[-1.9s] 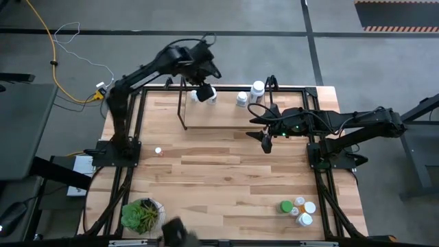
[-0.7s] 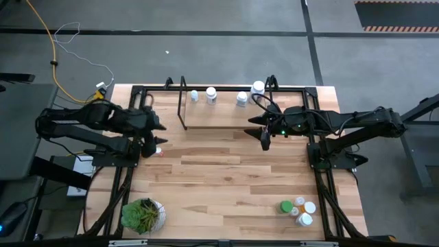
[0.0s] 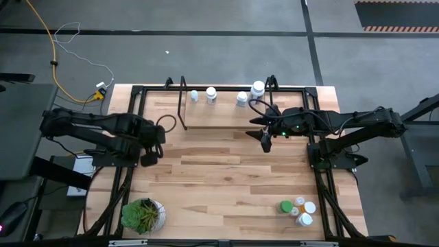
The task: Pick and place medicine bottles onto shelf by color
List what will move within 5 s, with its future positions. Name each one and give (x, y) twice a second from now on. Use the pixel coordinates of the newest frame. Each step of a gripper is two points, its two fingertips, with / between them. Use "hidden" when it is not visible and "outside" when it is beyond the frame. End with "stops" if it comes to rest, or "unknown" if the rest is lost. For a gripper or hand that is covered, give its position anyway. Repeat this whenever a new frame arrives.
small red bottle with white cap: hidden (159, 152) hidden hidden hidden hidden hidden hidden hidden hidden (196, 134)
robot's left gripper: (156, 143)/(157, 156) (156, 145)/(158, 158) (156, 146)/(158, 159) (157, 148)/(158, 157) (157, 147)/(159, 156) (157, 147)/(159, 156) (159, 146)/(161, 155) (159, 147)/(161, 154) (159, 148)/(161, 153) (163, 147)/(164, 152) (185, 142)/(185, 148)

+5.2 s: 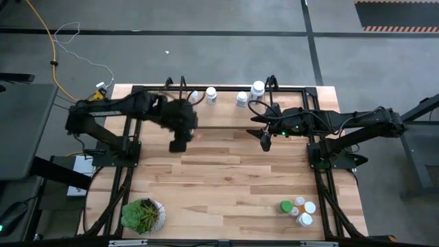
small red bottle with white cap: (196, 134) hidden hidden hidden hidden hidden hidden (199, 100) stops
robot's left gripper: (194, 128)/(193, 134) (200, 102)/(201, 107) (196, 102)/(198, 106) (198, 99)/(201, 102) (196, 97)/(199, 101) (196, 97)/(199, 101) (197, 97)/(201, 101) (198, 95)/(202, 101) (202, 85)/(207, 91) (208, 66)/(213, 71) (197, 82)/(199, 89)

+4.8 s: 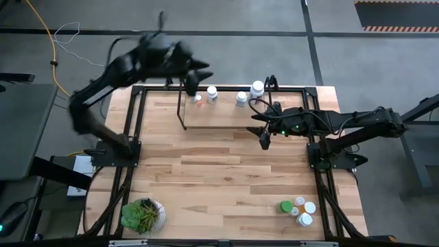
green-capped bottle: (285, 207) (285, 207) (285, 207) (285, 207) (285, 207) (285, 207) hidden hidden hidden (244, 136) hidden
robot's left gripper: (208, 66)/(211, 73) (180, 101)/(178, 108) (176, 107)/(175, 115) (177, 106)/(175, 115) (177, 106)/(175, 115) (177, 106)/(175, 114) (176, 101)/(175, 109) stops
robot's right gripper: (246, 128)/(251, 118) (245, 126)/(249, 116) (243, 124)/(247, 114) (258, 163)/(261, 156) (279, 185)/(285, 179) (280, 200)/(287, 193) (284, 208)/(293, 201) (283, 209)/(292, 203) (279, 196)/(284, 190) (252, 125)/(256, 118) (254, 111)/(259, 106)

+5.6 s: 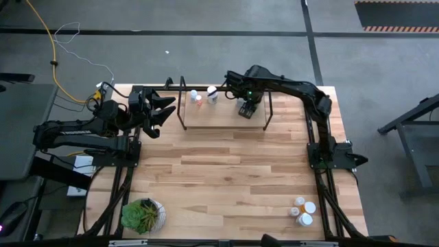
robot's right gripper: (252, 109)/(255, 103) (255, 108)/(257, 102) (256, 111)/(259, 99) (244, 104)/(249, 93) (236, 135)/(239, 122) (246, 151)/(248, 138) (284, 185)/(292, 174) (293, 201)/(307, 197) (294, 203)/(307, 200) (296, 201)/(306, 199) (297, 201)/(307, 199)

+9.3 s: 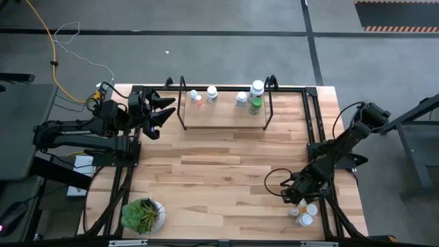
small white bottle: (301, 202) (301, 202) hidden hidden hidden hidden hidden (244, 116) stops
robot's left gripper: (175, 99)/(175, 108) (175, 99)/(175, 107) (175, 98)/(175, 106) (175, 98)/(175, 106) (175, 99)/(175, 106) (175, 99)/(175, 106) (175, 99)/(175, 106) (175, 99)/(175, 106) (175, 99)/(175, 106) (175, 100)/(175, 108) (180, 109)/(181, 118)
robot's right gripper: (297, 206)/(307, 204) (297, 206)/(306, 204) (300, 205)/(305, 203) (266, 168)/(270, 167) (237, 128)/(241, 125) (243, 122)/(247, 119) (245, 119)/(249, 115) (244, 120)/(249, 115) (244, 118)/(251, 110) (238, 138)/(242, 129) (242, 136)/(242, 125)

